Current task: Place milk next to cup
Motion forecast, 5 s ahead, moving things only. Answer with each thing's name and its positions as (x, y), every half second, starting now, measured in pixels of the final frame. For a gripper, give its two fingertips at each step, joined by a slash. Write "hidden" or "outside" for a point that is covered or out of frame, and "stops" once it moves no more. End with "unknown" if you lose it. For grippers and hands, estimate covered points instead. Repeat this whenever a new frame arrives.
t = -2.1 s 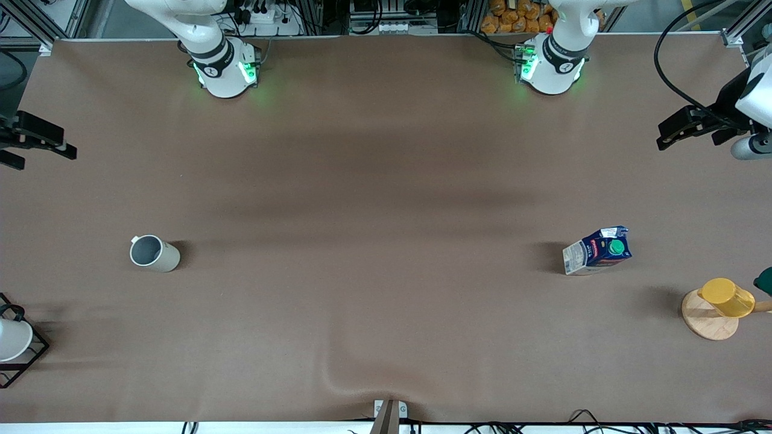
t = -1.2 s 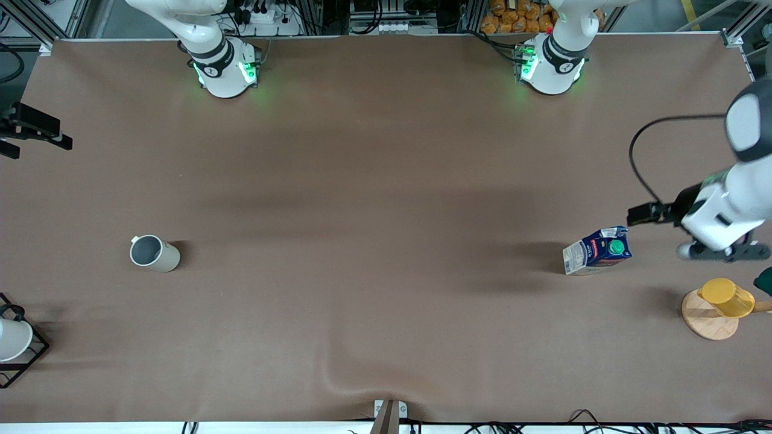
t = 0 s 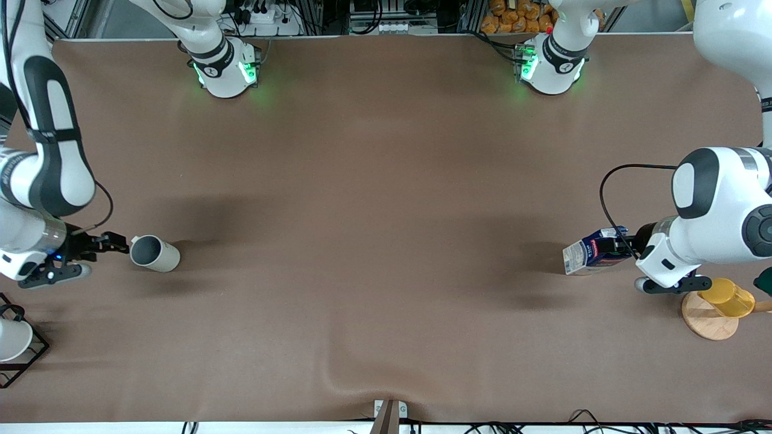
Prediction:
light grey mug: (154, 253) (154, 253) (160, 254) (180, 251) (231, 239) (321, 230) (388, 231) (407, 234) (411, 238) stops
blue and white milk carton: (597, 251) (597, 251) (597, 251) (598, 252) (598, 253) (590, 244) (572, 235) (562, 231) (555, 227) (537, 217) (501, 201)
robot's left gripper: (602, 249)/(640, 246) (598, 249)/(635, 246) (602, 248)/(625, 246) (604, 248)/(619, 247) (610, 250)/(626, 248) (598, 236)/(615, 235) (579, 225)/(596, 225) (568, 222)/(585, 222) (563, 219)/(579, 219) (545, 209)/(562, 209) (505, 189)/(521, 189)
robot's right gripper: (94, 257)/(125, 249) (125, 259)/(142, 255) (136, 260)/(140, 258) (150, 257)/(151, 256) (204, 240)/(205, 240) (299, 227)/(301, 227) (377, 221)/(378, 222) (400, 227)/(401, 227) (396, 229)/(402, 232) (352, 224)/(378, 242) (250, 223)/(287, 235)

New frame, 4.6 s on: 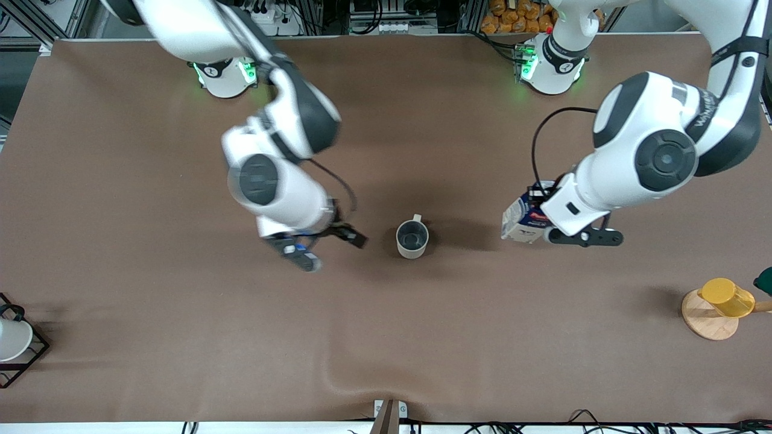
blue and white milk carton: (531, 213) (489, 197) (464, 197) (439, 198) (414, 199) stops
robot's left gripper: (536, 204)/(553, 204) (488, 182)/(505, 182) (450, 173)/(466, 174) (429, 179)/(444, 179) (418, 189)/(433, 189) (412, 190)/(427, 189) (402, 186)/(417, 185) (401, 188)/(415, 187) (398, 195)/(427, 192) (401, 187)/(439, 182) (486, 181)/(532, 172)
robot's right gripper: (328, 220)/(359, 240) (219, 226)/(258, 235) (120, 242)/(161, 237) (85, 236)/(126, 228) (96, 210)/(137, 202) (71, 187)/(116, 180) (61, 196)/(107, 189) (60, 197)/(106, 190) (58, 200)/(104, 193) (53, 203)/(104, 195) (44, 203)/(96, 195)

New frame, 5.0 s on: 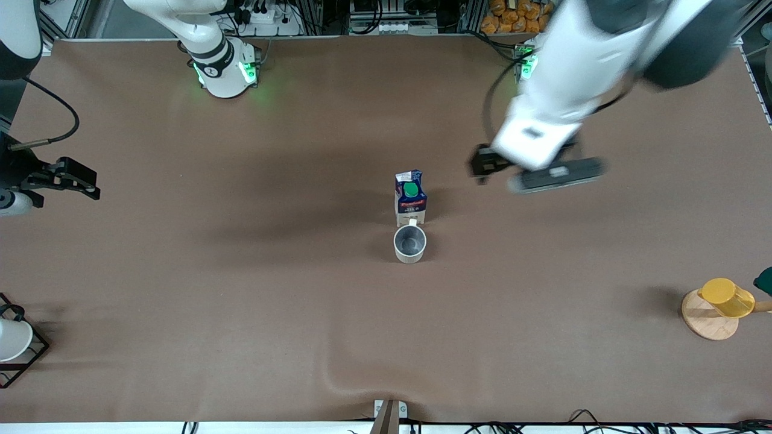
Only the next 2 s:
robot's left gripper: (486, 181)/(532, 172) (592, 176)/(642, 164) (654, 166)/(708, 160) (680, 148)/(735, 141) (683, 143)/(738, 137)

